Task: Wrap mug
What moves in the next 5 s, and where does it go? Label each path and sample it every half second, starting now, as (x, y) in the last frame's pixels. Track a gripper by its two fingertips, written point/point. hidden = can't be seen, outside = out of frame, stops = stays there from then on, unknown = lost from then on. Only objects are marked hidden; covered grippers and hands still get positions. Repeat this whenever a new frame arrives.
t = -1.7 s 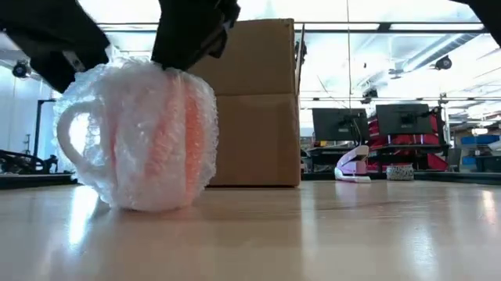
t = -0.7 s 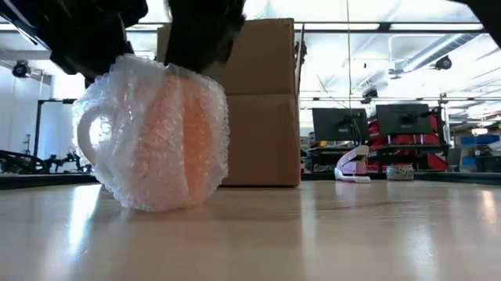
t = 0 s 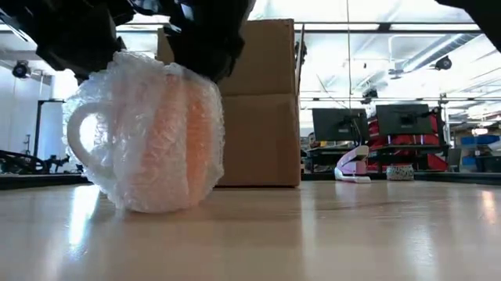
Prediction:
orange mug with white handle: (147, 140) (143, 139) (147, 139) (155, 134) (157, 130) (161, 131) (178, 136) (187, 139) (185, 138) (180, 137) (186, 138)
clear bubble wrap: (146, 133) (139, 132) (143, 130) (147, 127) (140, 125) (148, 126) (163, 133) (167, 135) (170, 135) (174, 136) (179, 137)
left gripper: (114, 86)/(100, 92) (109, 84)/(95, 89) (110, 81)/(95, 86) (103, 78)/(88, 84) (93, 78)/(78, 85) (99, 79)/(85, 86) (123, 84)/(105, 98) (135, 87)/(114, 107) (132, 84)/(109, 107) (127, 80)/(100, 106) (109, 94)/(106, 76)
right gripper: (188, 98)/(204, 100) (185, 97)/(201, 99) (187, 92)/(203, 94) (189, 73)/(205, 73) (186, 45)/(222, 37) (179, 54)/(211, 48) (193, 81)/(209, 81) (179, 61)/(220, 52) (169, 59)/(213, 49) (180, 86)/(197, 87) (185, 91)/(200, 92)

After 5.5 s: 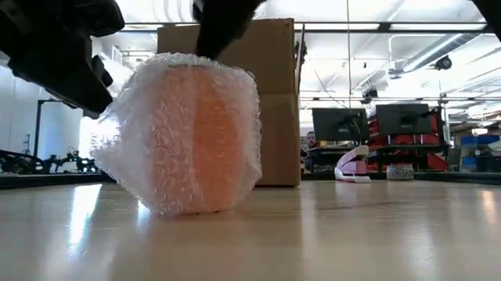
orange mug with white handle: (188, 139) (187, 138) (184, 138) (179, 137) (174, 137) (174, 136) (178, 134) (181, 130) (171, 136) (171, 134) (177, 136)
clear bubble wrap: (181, 136) (180, 136) (176, 135) (169, 134) (163, 133) (162, 132) (168, 130) (179, 126) (168, 130) (168, 132) (175, 133)
left gripper: (110, 110)/(100, 116) (117, 108)/(108, 110) (115, 106)/(106, 108) (112, 104)/(103, 105) (109, 101)/(100, 103) (111, 97)/(101, 99) (115, 93)/(103, 96) stops
right gripper: (199, 67)/(208, 64) (194, 89)/(209, 89) (196, 95)/(213, 96) (196, 90)/(213, 92) (196, 86)/(213, 88) (208, 85)/(224, 87) (221, 86)/(235, 88) (194, 81)/(221, 81) (168, 65)/(226, 57) (183, 84)/(204, 86) (199, 77)/(219, 78)

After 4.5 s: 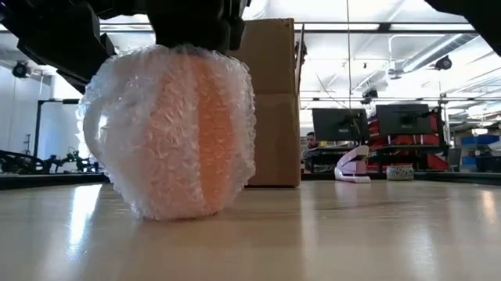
orange mug with white handle: (171, 134) (177, 136) (176, 135) (174, 134) (177, 135) (180, 134) (188, 135) (194, 135) (214, 131) (203, 135) (196, 136)
clear bubble wrap: (168, 132) (175, 133) (174, 131) (173, 130) (175, 131) (179, 130) (187, 130) (192, 129) (210, 126) (195, 129) (187, 131)
left gripper: (111, 91)/(99, 96) (114, 93)/(101, 97) (113, 93)/(100, 97) (109, 97)/(99, 101) (107, 104)/(100, 105) (109, 106)/(102, 106) (115, 108)/(110, 108) (119, 110)/(114, 109) (124, 110)/(118, 112) (121, 93)/(115, 92) (120, 26)/(114, 22)
right gripper: (183, 84)/(204, 86) (199, 77)/(219, 78) (192, 71)/(226, 64) (187, 86)/(206, 88) (192, 89)/(210, 92) (201, 83)/(214, 83) (221, 69)/(221, 63) (234, 62)/(226, 53) (220, 85)/(240, 87) (256, 66)/(269, 63) (333, 32)/(327, 19)

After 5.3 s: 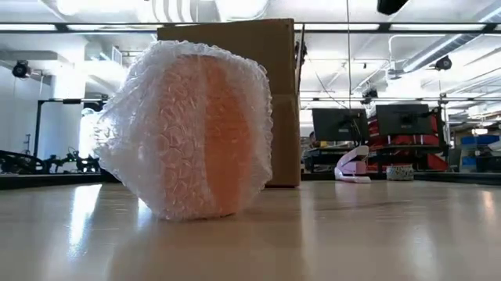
orange mug with white handle: (196, 136) (196, 136) (196, 136) (175, 125) hidden hidden hidden hidden hidden hidden hidden
clear bubble wrap: (187, 131) (187, 131) (187, 131) (172, 124) hidden hidden hidden hidden hidden hidden hidden
left gripper: outside (160, 19)/(180, 16) (142, 100)/(177, 81) (144, 112)/(186, 91) outside (204, 63)/(221, 59) (216, 69)/(230, 64) (218, 62)/(230, 58) (211, 48)/(224, 45) (121, 10)/(124, 7) (139, 59)/(115, 76)
right gripper: (387, 14)/(380, 9) (435, 65)/(398, 54) (438, 92)/(398, 79) (414, 99)/(378, 81) (348, 139)/(365, 82) (345, 175)/(359, 94) (354, 182)/(363, 98) (368, 163)/(367, 85) (381, 97)/(365, 54) (375, 69)/(349, 52) (411, 78)/(387, 51)

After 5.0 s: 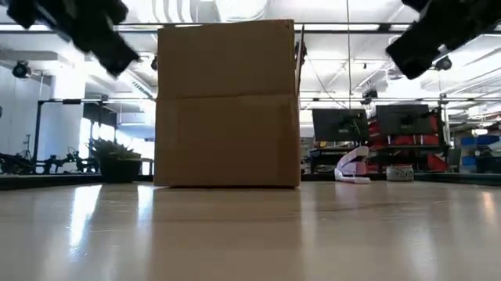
left gripper: (139, 59)/(115, 76) (155, 69)/(127, 91) (153, 68)/(127, 96) (151, 63)/(128, 97) (151, 57)/(129, 94) (152, 53)/(130, 92) (155, 49)/(132, 89) (159, 35)/(132, 81) (149, 66)/(121, 103) (135, 81)/(103, 112) (133, 78)/(101, 109)
right gripper: (411, 78)/(387, 51) (411, 77)/(385, 52) (417, 91)/(387, 65) (420, 101)/(391, 72) (420, 104)/(394, 74) (421, 109)/(390, 78) (422, 114)/(389, 85) stops

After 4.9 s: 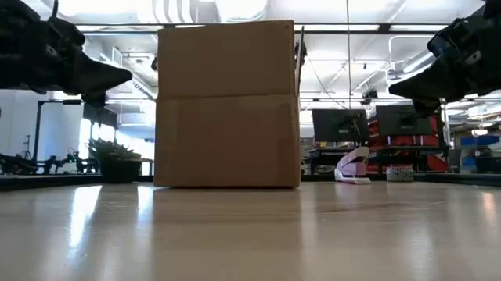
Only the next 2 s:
left gripper: (132, 76)/(100, 108) (135, 86)/(102, 113) (135, 101)/(102, 119) (135, 112)/(102, 126) (135, 118)/(101, 129)

